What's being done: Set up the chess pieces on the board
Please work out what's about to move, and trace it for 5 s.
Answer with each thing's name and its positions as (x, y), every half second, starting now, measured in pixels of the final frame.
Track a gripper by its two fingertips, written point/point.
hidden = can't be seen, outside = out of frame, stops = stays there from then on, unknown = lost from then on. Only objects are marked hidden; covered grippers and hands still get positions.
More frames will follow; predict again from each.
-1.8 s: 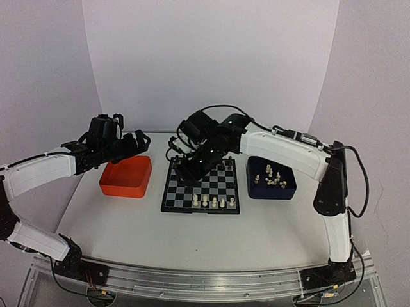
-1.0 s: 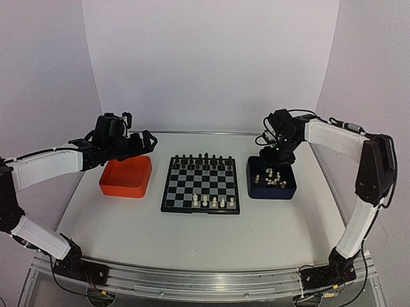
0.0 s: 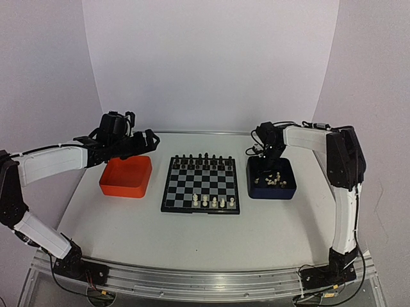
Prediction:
white chess bishop: (257, 179) (258, 179) (242, 169) (227, 158) (202, 172) (184, 190) (184, 199) stops
left gripper: (160, 139)/(151, 130) (160, 139)/(151, 130) (159, 139)/(150, 130) (158, 139)/(149, 129) (151, 140)/(142, 130) (144, 143)/(135, 133) stops
right gripper: (256, 176)/(261, 178) (256, 177)/(260, 178) (242, 166)/(245, 168) (227, 155)/(231, 157) (201, 170)/(205, 171) (183, 188)/(187, 189) (183, 196)/(187, 198) stops

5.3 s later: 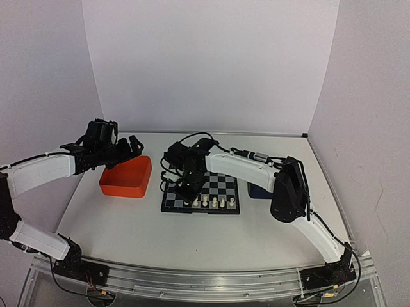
left gripper: (143, 146)/(134, 136) (143, 146)/(134, 136) (143, 145)/(134, 135) (143, 142)/(133, 132) (142, 135)/(131, 126) (144, 127)/(134, 118) (151, 116)/(142, 108) (157, 112)/(149, 103) (160, 115)/(153, 106) (162, 115)/(155, 107) (164, 116)/(157, 108)
right gripper: (184, 199)/(189, 201) (184, 198)/(190, 201) (180, 193)/(189, 197) (177, 182)/(187, 188) (209, 163)/(218, 167) (244, 154)/(251, 155) (265, 153)/(272, 154) (269, 156)/(277, 157) (267, 161)/(274, 163) stops

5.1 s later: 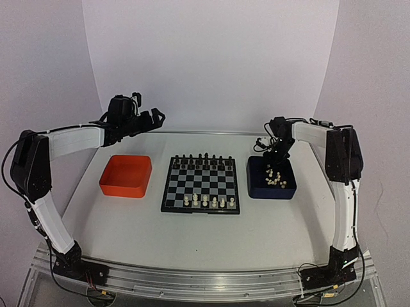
white chess knight: (268, 168) (268, 168) (268, 168) (268, 167) (266, 162) (262, 157) (229, 160) (192, 167) (183, 180) (178, 190) (177, 196)
left gripper: (165, 116)/(157, 108) (165, 117)/(157, 109) (166, 118)/(157, 110) (166, 119)/(157, 112) (164, 122)/(156, 114) (163, 124)/(155, 116) (158, 127)/(150, 118) (151, 128)/(143, 119) (148, 133)/(140, 124) (147, 136)/(138, 126) (147, 136)/(138, 127)
right gripper: (266, 164)/(272, 166) (266, 164)/(272, 166) (266, 165)/(271, 167) (266, 165)/(270, 166) (264, 160)/(268, 161) (260, 155)/(265, 156) (227, 158)/(232, 158) (190, 165)/(194, 165) (181, 178)/(185, 178) (176, 188)/(181, 188) (175, 194)/(179, 194)

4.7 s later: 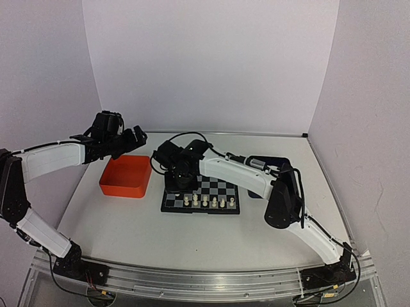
white chess knight: (177, 193) (176, 198) (177, 200) stops
right gripper: (176, 191)/(180, 191) (174, 196)/(179, 196) (175, 198)/(179, 198) (176, 199)/(180, 199) (176, 200)/(181, 200) (176, 200)/(181, 200) (176, 200)/(181, 200) (175, 200)/(181, 200) (175, 200)/(182, 200) (173, 200)/(183, 199) (172, 193)/(184, 191)

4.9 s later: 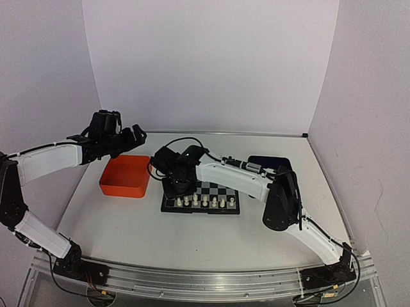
left gripper: (146, 134)/(137, 125) (143, 127)/(135, 119) (156, 122)/(147, 114) (166, 112)/(159, 103) (167, 106)/(162, 98) (168, 106)/(163, 98) (168, 107)/(164, 99) stops
right gripper: (170, 198)/(183, 196) (182, 160)/(195, 160) (235, 152)/(247, 150) (266, 155)/(280, 154) (270, 162)/(285, 163) (270, 168)/(285, 170) (275, 171)/(289, 173) (279, 175)/(290, 177) (280, 178)/(289, 179) (281, 180)/(288, 181) (282, 181)/(287, 182)

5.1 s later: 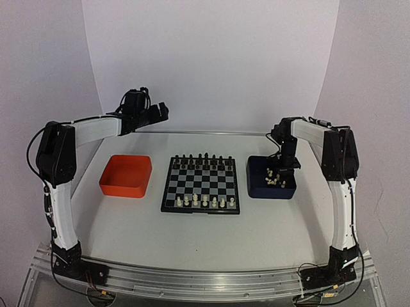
white chess rook: (283, 184) (284, 180) (280, 169) (234, 175) (189, 181) (175, 191) (171, 194) (170, 196) (170, 199) stops
left gripper: (168, 110)/(163, 102) (166, 107)/(160, 100) (161, 110)/(154, 102) (155, 120)/(146, 112) (148, 130)/(139, 122) (146, 135)/(138, 126) stops
right gripper: (282, 181)/(286, 182) (283, 177)/(287, 178) (279, 165)/(284, 166) (234, 171)/(238, 173) (188, 178)/(192, 180) (174, 188)/(179, 189) (169, 191)/(174, 192) (169, 194)/(173, 195) (168, 197)/(173, 198) stops

